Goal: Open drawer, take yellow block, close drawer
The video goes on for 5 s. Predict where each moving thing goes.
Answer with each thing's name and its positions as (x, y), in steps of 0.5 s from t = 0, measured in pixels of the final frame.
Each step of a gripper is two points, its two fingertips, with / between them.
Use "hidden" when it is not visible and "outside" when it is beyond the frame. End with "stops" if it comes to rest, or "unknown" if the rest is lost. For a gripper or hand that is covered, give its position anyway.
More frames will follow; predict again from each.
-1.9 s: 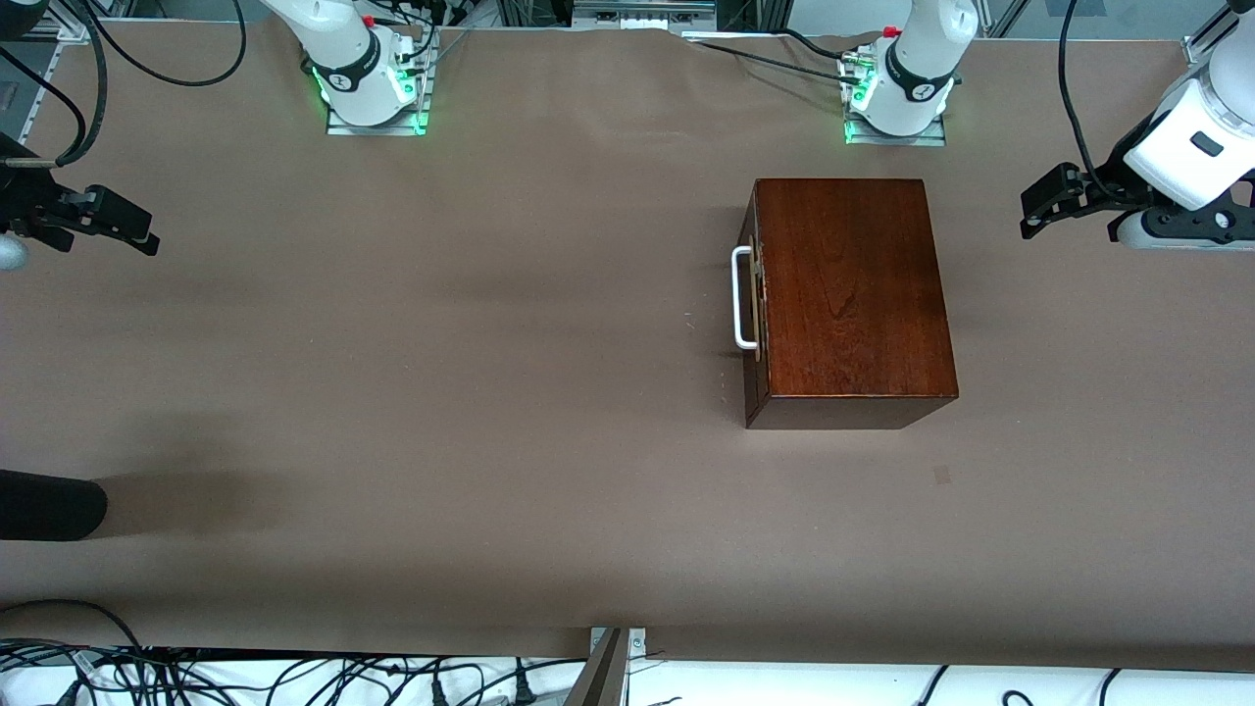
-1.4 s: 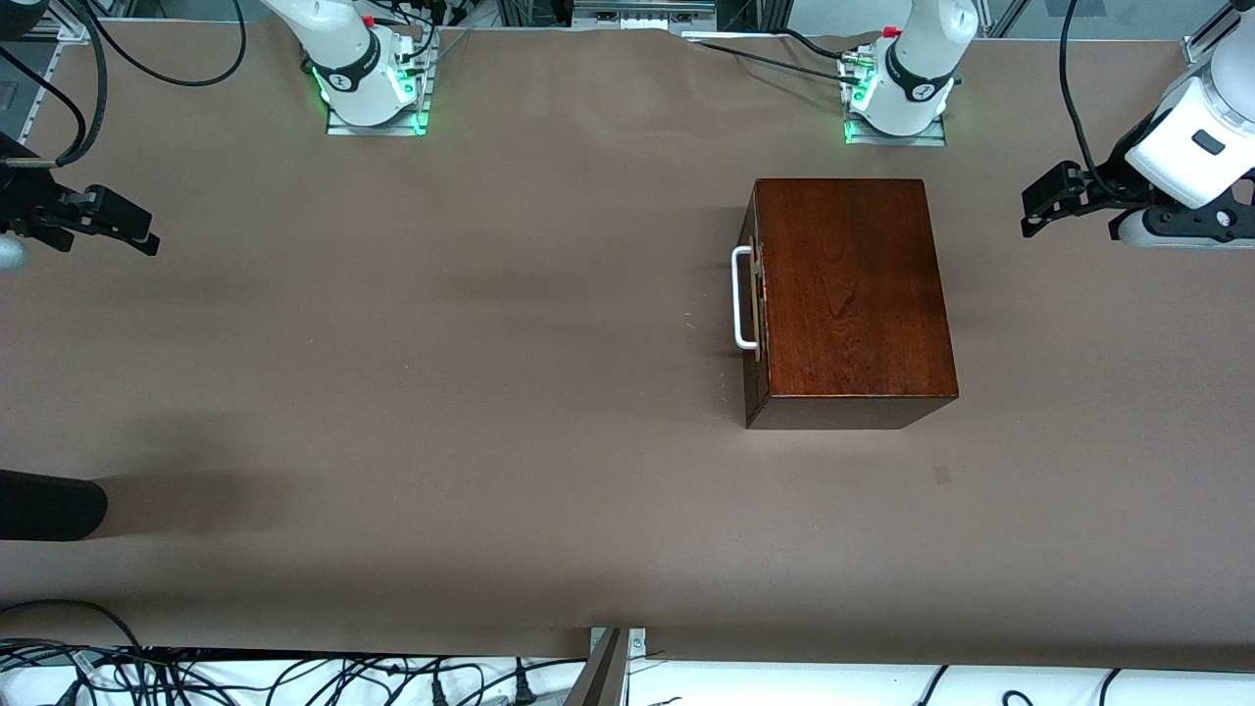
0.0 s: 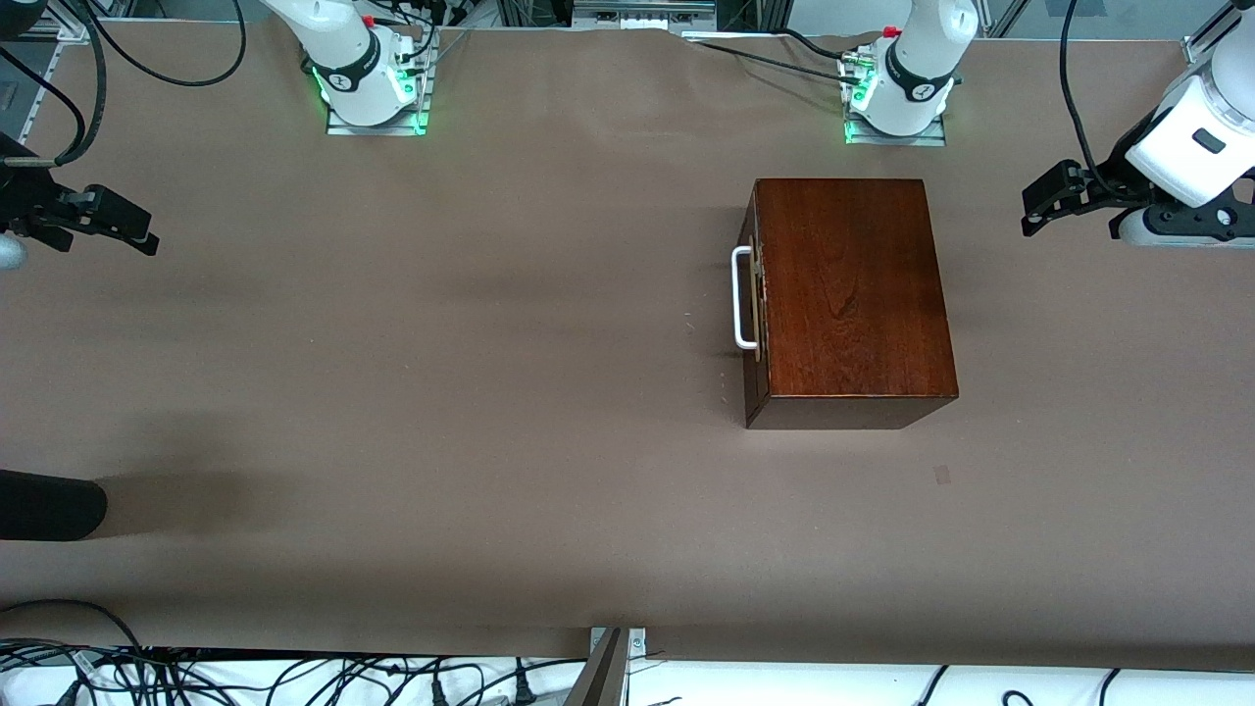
robot's left gripper: (1028, 227)/(1109, 229) (1028, 227)/(1109, 229) (1027, 227)/(1108, 229) (1026, 227)/(1108, 229) (1029, 224)/(1110, 226) (1030, 222)/(1111, 224) (1028, 221)/(1110, 223) (1028, 221)/(1110, 223) (1021, 215)/(1103, 218) (972, 214)/(1055, 219) (880, 212)/(959, 213)

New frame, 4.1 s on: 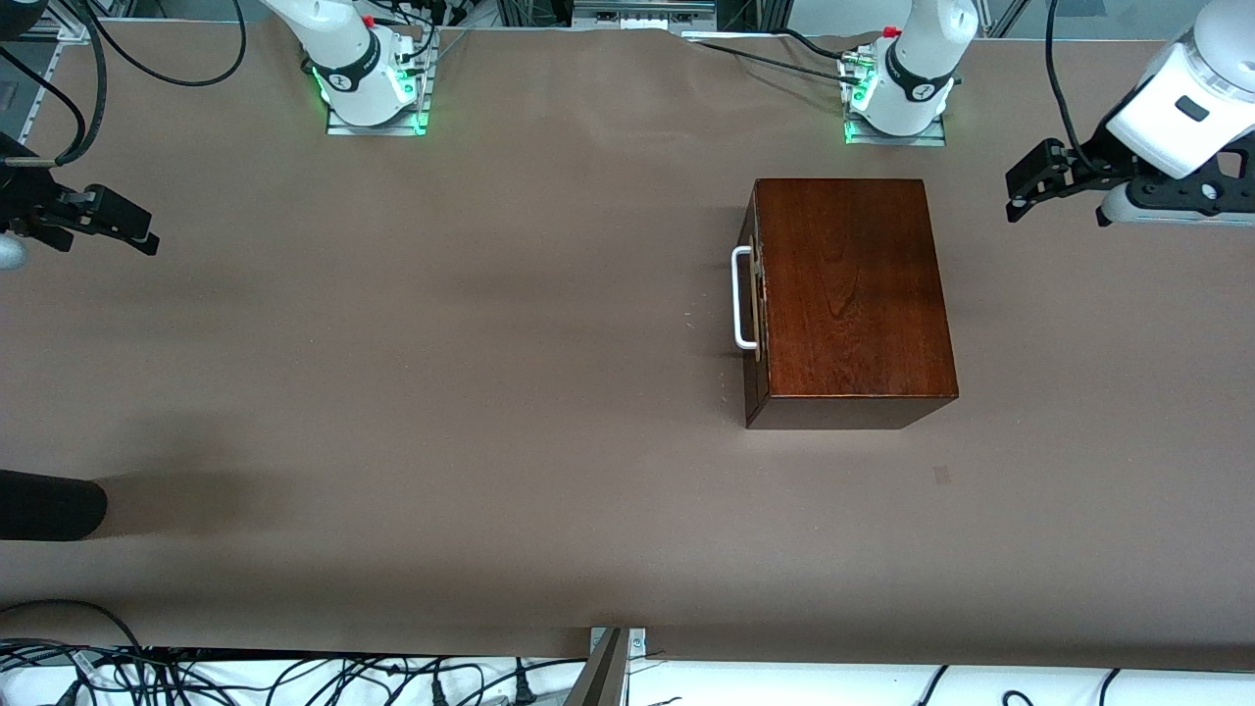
wooden drawer with white handle: (833, 300) (833, 300) (833, 300) (833, 300) (833, 300) (833, 300) (833, 300) (833, 300) (833, 300) (824, 300) (803, 300)
robot's left gripper: (1012, 213)/(1096, 217) (955, 213)/(1037, 218) (837, 210)/(913, 210) (734, 216)/(804, 212) (678, 243)/(740, 243) (680, 273)/(738, 274) (683, 290)/(739, 293) (687, 304)/(743, 307) (687, 308)/(741, 310) (681, 309)/(735, 308) (656, 303)/(710, 300)

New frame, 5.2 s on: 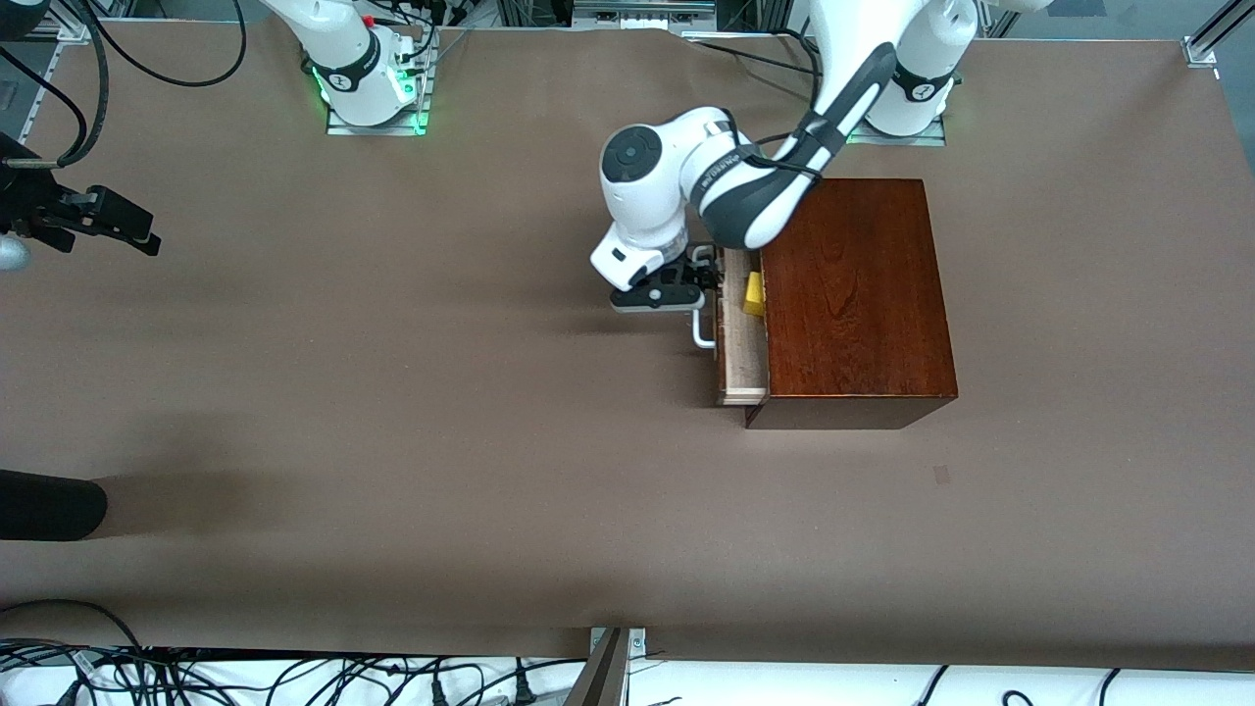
wooden drawer with white handle: (794, 300) (776, 300) (754, 300) (741, 300) (734, 300) stops
yellow block: (761, 294) (741, 294) (721, 294) (707, 294) (701, 294) (694, 293) stops
robot's left gripper: (643, 297)/(696, 294) (628, 295)/(680, 291) (598, 293)/(651, 290) (590, 294)/(644, 289) (586, 293)/(639, 289) (577, 290)/(631, 286) (590, 272)/(645, 266) (600, 224)/(662, 213) (748, 249)/(818, 230) (903, 238)/(983, 233) (1022, 235)/(1101, 240)
robot's right gripper: (74, 245)/(153, 249) (74, 245)/(153, 249) (76, 245)/(155, 248) (90, 247)/(169, 248) (90, 247)/(169, 248) (90, 247)/(169, 248) (90, 247)/(169, 248) (143, 249)/(223, 243) (268, 250)/(339, 230) (392, 259)/(458, 229) (502, 248)/(561, 209)

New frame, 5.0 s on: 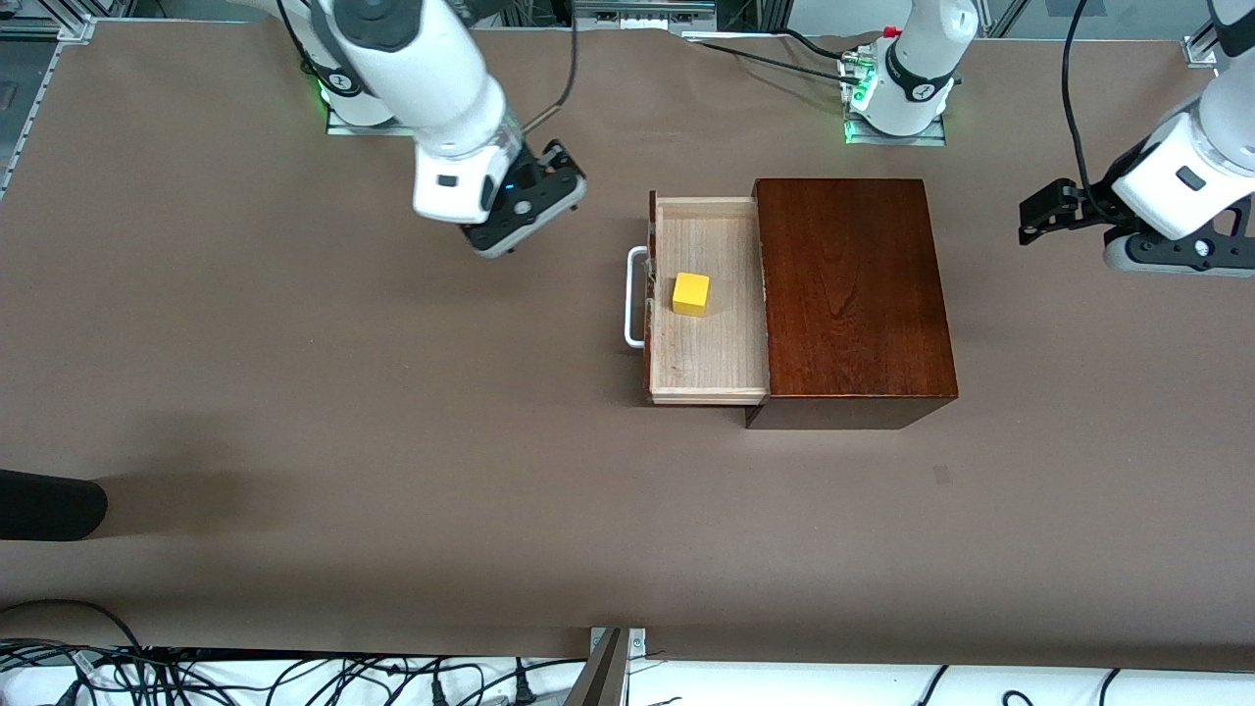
robot's left gripper: (1024, 236)/(1103, 240) (1027, 236)/(1106, 241) (1032, 245)/(1112, 249) (1053, 258)/(1132, 260) (1033, 273)/(1111, 275) stops
robot's right gripper: (507, 247)/(566, 208) (598, 229)/(647, 184) (651, 241)/(692, 194) (676, 259)/(708, 211) (675, 284)/(699, 235) (681, 310)/(700, 262) (683, 321)/(701, 274) (686, 321)/(700, 285) (690, 321)/(699, 294) (695, 314)/(705, 286) (687, 306)/(700, 276)

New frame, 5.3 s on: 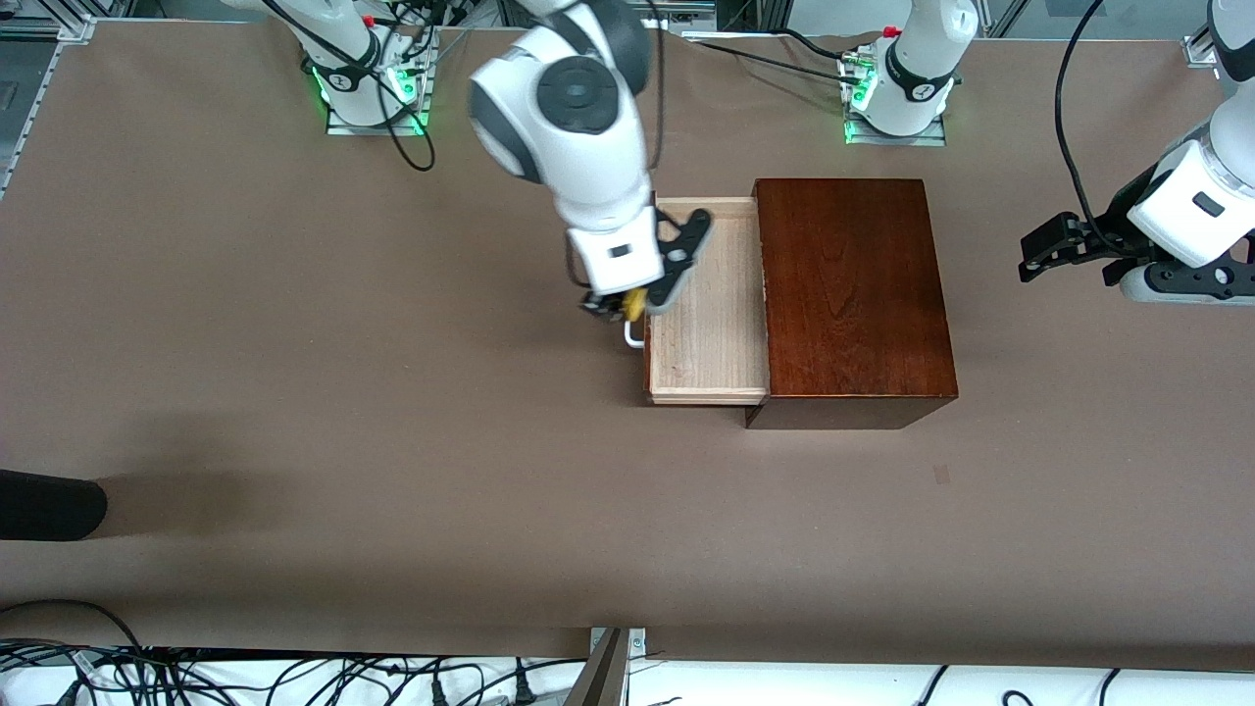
yellow block: (630, 300) (503, 308) (376, 315) (312, 322) (285, 326) (273, 327) (281, 334) (291, 342) (299, 345) stops
robot's left gripper: (1025, 273)/(1103, 276) (1020, 270)/(1100, 275) (1012, 267)/(1092, 273) (966, 280)/(1041, 279) (809, 257)/(878, 237) (760, 262)/(824, 236) (623, 263)/(672, 226) (568, 284)/(607, 245) (575, 285)/(593, 267) (603, 298)/(603, 297) (624, 307)/(625, 306)
robot's right gripper: (618, 317)/(638, 286) (470, 339)/(501, 309) (325, 340)/(363, 320) (287, 339)/(324, 325) (263, 335)/(298, 327) (260, 329)/(292, 329) (266, 340)/(297, 343) (282, 348)/(310, 350) (289, 352)/(317, 354) (290, 353)/(320, 355) (276, 364)/(327, 363)

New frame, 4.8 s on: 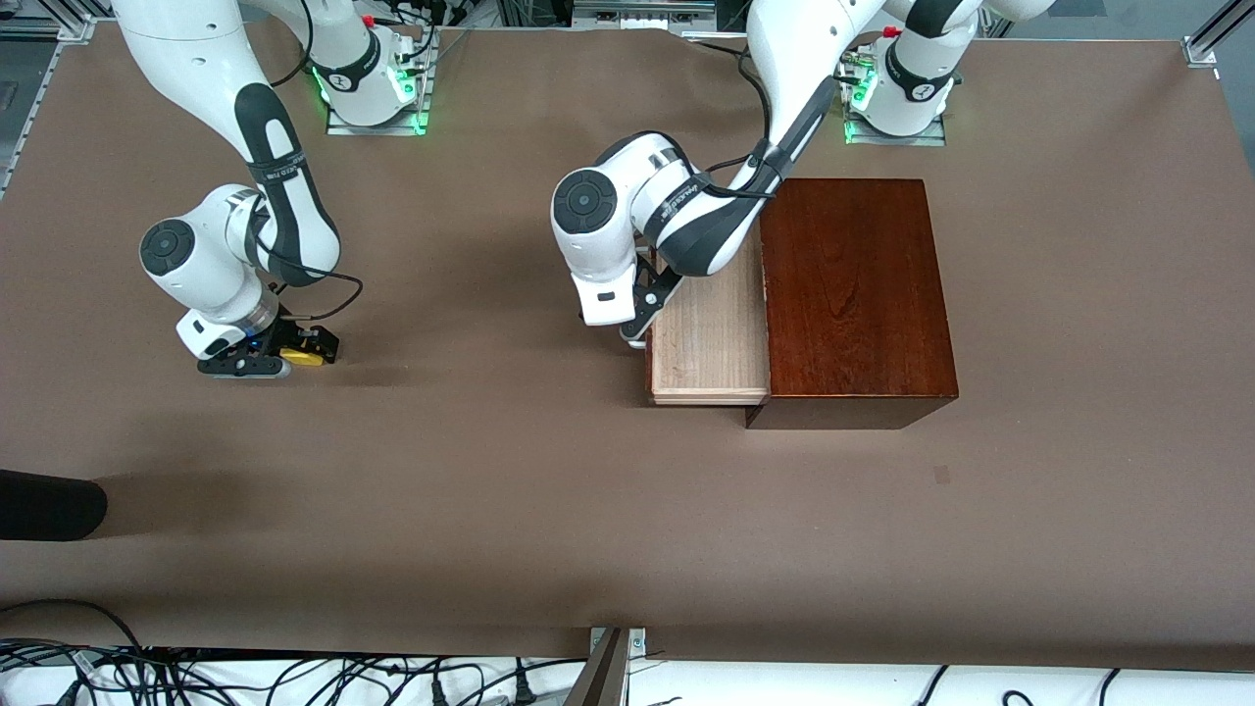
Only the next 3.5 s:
wooden drawer with white handle: (726, 300) (761, 300) (810, 300) (833, 300) stops
robot's left gripper: (616, 306)/(616, 306) (647, 307)/(647, 306) (709, 322)/(709, 322) (723, 325)/(724, 325) (737, 278)/(757, 265) (881, 276)/(951, 259) (981, 249)/(1058, 249) (1001, 240)/(1079, 241)
robot's right gripper: (281, 357)/(327, 358) (272, 368)/(322, 365) (239, 373)/(292, 364) (212, 375)/(271, 362) (210, 368)/(273, 356) (181, 326)/(248, 317) (124, 279)/(198, 277) (91, 248)/(165, 258)

